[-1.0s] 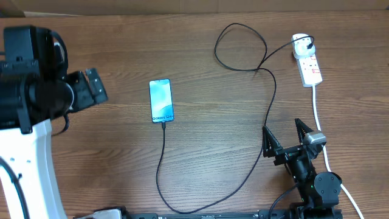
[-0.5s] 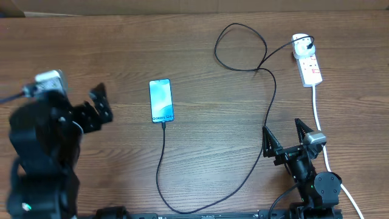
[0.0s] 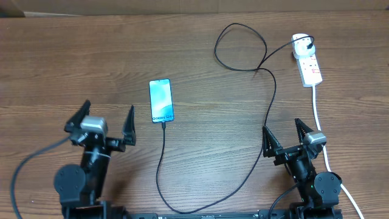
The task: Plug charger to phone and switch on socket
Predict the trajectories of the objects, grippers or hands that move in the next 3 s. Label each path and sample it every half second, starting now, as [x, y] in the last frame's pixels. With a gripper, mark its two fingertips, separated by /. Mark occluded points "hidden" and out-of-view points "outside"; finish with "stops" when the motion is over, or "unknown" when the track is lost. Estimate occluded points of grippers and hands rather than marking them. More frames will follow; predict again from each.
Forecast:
robot's left gripper: [92, 103]/[130, 108] [101, 119]/[136, 125] [104, 125]/[137, 130] stops

